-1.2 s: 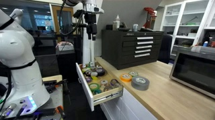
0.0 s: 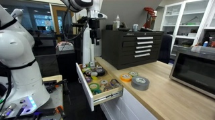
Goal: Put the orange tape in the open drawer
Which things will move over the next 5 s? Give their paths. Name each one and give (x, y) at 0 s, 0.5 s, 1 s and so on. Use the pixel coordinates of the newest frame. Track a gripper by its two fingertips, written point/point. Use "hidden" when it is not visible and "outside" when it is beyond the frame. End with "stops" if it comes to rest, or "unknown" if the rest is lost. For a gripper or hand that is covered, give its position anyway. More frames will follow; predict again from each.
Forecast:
gripper: (98, 45)/(94, 44) (106, 55)/(101, 53) (107, 56)/(102, 55) (108, 59)/(102, 57) (113, 64)/(107, 62) (122, 67)/(114, 65) (122, 67)/(114, 66) (122, 72)/(114, 70) (123, 74)/(115, 72) (124, 76)/(116, 74) (126, 77)/(117, 75)

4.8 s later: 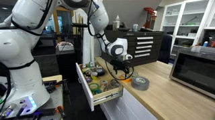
orange tape roll: (126, 78) (126, 78) (126, 79) (125, 79) (122, 78) (115, 77) (105, 76) (99, 77) (101, 80) (103, 85) (105, 87)
gripper: (126, 76)/(117, 74) (125, 78)/(118, 76) (124, 78)/(121, 78) (123, 78)/(121, 77) (119, 77)/(118, 76) (113, 75)/(111, 75) (101, 75)/(99, 75) (95, 76)/(94, 76) (98, 77)/(96, 77) (100, 85)/(98, 84) (103, 86)/(100, 86)

